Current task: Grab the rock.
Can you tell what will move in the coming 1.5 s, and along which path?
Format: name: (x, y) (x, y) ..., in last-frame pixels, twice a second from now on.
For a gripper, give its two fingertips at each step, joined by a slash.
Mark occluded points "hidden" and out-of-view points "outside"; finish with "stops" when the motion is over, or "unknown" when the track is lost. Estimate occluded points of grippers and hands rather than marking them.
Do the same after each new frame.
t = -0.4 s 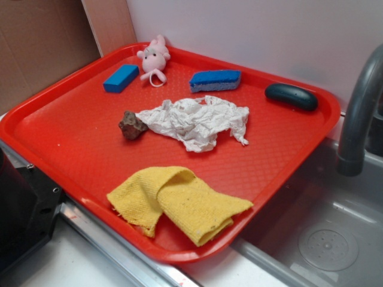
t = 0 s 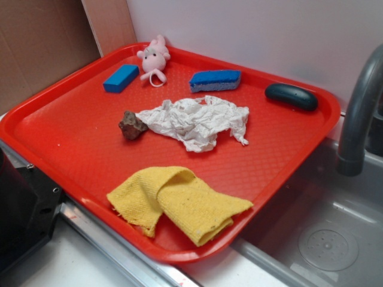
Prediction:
robot's right gripper: outside (60, 45)/(93, 53) (113, 93)/(142, 106) (124, 121)/(150, 138)

